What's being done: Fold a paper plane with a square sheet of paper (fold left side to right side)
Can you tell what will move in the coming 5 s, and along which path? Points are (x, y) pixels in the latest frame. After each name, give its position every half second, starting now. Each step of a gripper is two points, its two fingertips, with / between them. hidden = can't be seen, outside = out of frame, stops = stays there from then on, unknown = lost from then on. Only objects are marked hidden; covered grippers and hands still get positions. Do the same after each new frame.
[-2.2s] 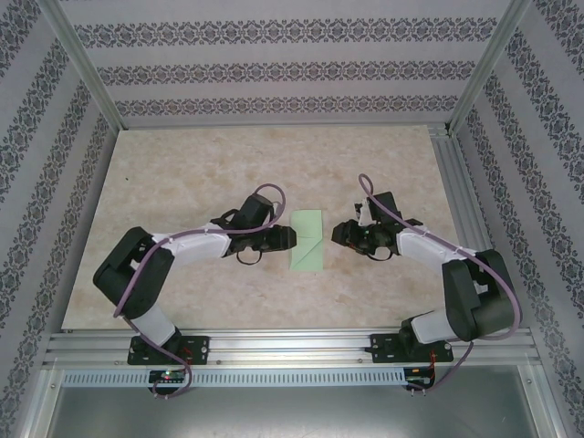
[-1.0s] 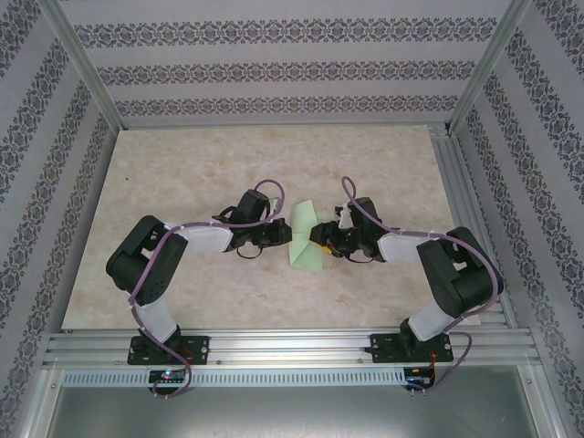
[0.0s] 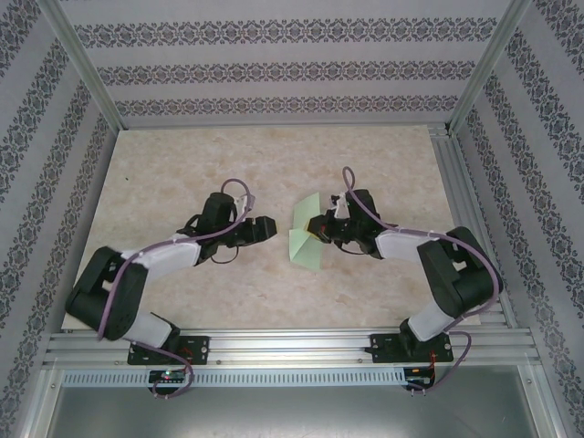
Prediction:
light green folded paper: (306, 232) (306, 190) (302, 184) (302, 181) (294, 190) (287, 213) (287, 224) (287, 235) (287, 240) stops
robot's left gripper: (265, 234)/(278, 229) (277, 215)/(286, 206) (298, 206)/(300, 203) (300, 206)/(301, 205) (295, 212)/(295, 212) (274, 235)/(275, 235) (274, 251)/(276, 252) (294, 246)/(311, 255) (245, 223)/(277, 224) (224, 236)/(255, 229) (239, 244)/(267, 235)
robot's right gripper: (304, 229)/(304, 229) (310, 184)/(310, 184) (299, 185)/(299, 185) (301, 184)/(301, 184) (332, 182)/(338, 188) (378, 212)/(394, 222) (394, 225)/(411, 238) (375, 231)/(389, 243) (340, 230)/(355, 239) (304, 225)/(316, 228) (291, 229)/(301, 231)

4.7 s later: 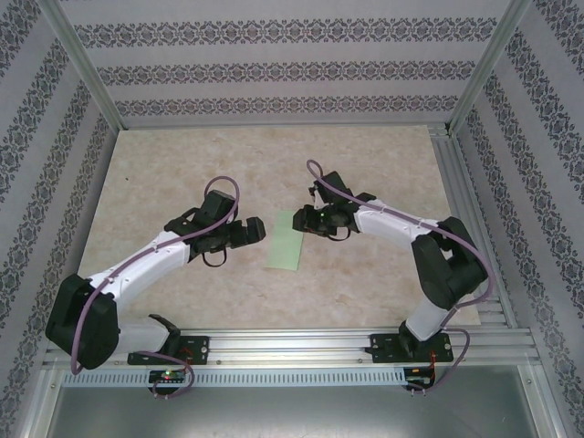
robot's left gripper: (230, 241)/(259, 232) (242, 247)/(270, 237) (251, 244)/(276, 235) (265, 240)/(282, 233) (273, 239)/(286, 233) (276, 240)/(286, 236) (277, 239)/(286, 235) (273, 238)/(283, 234) (274, 243)/(283, 239) (276, 243)/(282, 241) (279, 242)/(280, 242)
robot's right gripper: (295, 227)/(305, 230) (288, 225)/(297, 227) (293, 226)/(302, 228) (296, 224)/(304, 226) (295, 225)/(304, 227) (295, 225)/(304, 227) (295, 225)/(304, 227) (295, 225)/(304, 227) (295, 225)/(304, 227) (295, 225)/(304, 227) (299, 217)/(311, 219)

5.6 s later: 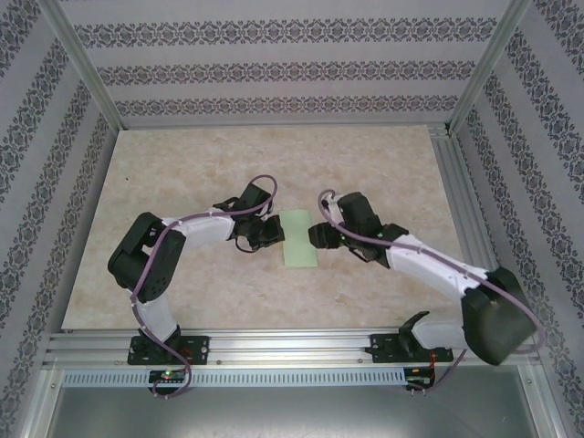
robot's left gripper: (282, 240)/(282, 240) (283, 241)/(283, 241) (283, 240)/(284, 240) (282, 239)/(283, 239) (275, 221)/(281, 219) (297, 222)/(300, 221) (298, 228)/(299, 227) stops
robot's right gripper: (310, 234)/(324, 230) (288, 276)/(298, 261) (283, 272)/(288, 262) (289, 265)/(289, 265) (287, 267)/(287, 267) (287, 268)/(287, 268) (288, 265)/(288, 265) (297, 252)/(297, 252) (306, 244)/(306, 244) stops

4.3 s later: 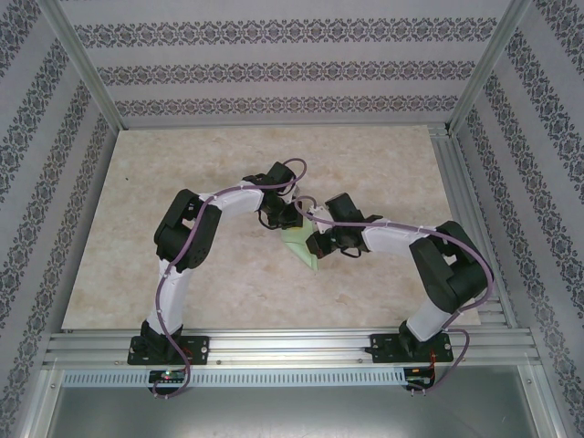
robot's left gripper: (299, 227)/(299, 227) (300, 227)/(300, 227) (300, 228)/(300, 227) (300, 228)/(300, 227) (299, 228)/(301, 227) (289, 223)/(298, 222) (285, 230)/(290, 228) (300, 240)/(305, 239) (299, 245)/(303, 244) (296, 249)/(300, 248) (297, 249)/(300, 248)

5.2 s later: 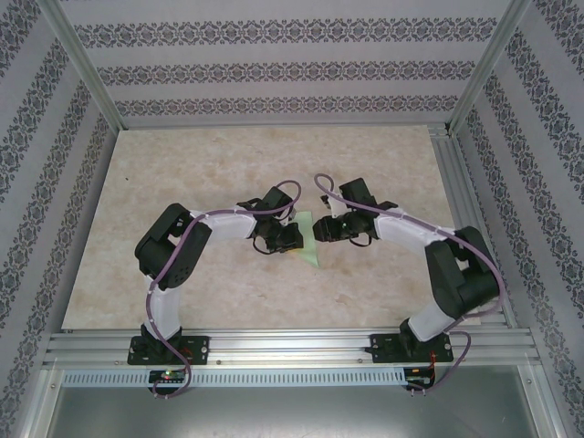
robot's left gripper: (298, 249)/(301, 248) (298, 249)/(301, 248) (298, 249)/(301, 248) (298, 249)/(301, 248) (299, 247)/(302, 247) (299, 244)/(303, 243) (309, 257)/(311, 256) (305, 258)/(307, 257) (305, 257)/(308, 256) (305, 250)/(307, 250) (306, 251)/(307, 251)
robot's right gripper: (313, 235)/(320, 234) (310, 259)/(315, 260) (306, 261)/(310, 262) (308, 264)/(312, 265) (311, 267)/(312, 267) stops

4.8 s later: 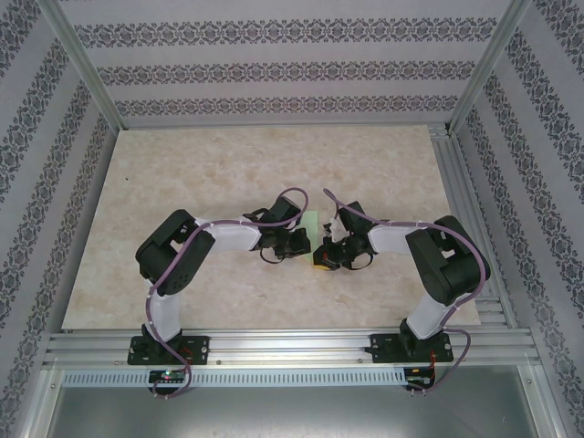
robot's left gripper: (306, 252)/(308, 251) (301, 247)/(304, 246) (288, 237)/(291, 237) (274, 221)/(278, 221) (301, 252)/(304, 251) (303, 254)/(306, 253) (305, 256)/(308, 255) (300, 250)/(303, 250) (288, 239)/(290, 238) (258, 216)/(271, 213) (265, 233)/(280, 228)
robot's right gripper: (313, 266)/(313, 266) (314, 266)/(314, 266) (314, 266)/(314, 266) (314, 266)/(314, 266) (315, 266)/(315, 266) (315, 266)/(315, 266) (315, 266)/(315, 266) (315, 266)/(315, 266) (315, 266)/(315, 266) (318, 262)/(321, 264) (313, 242)/(319, 244)

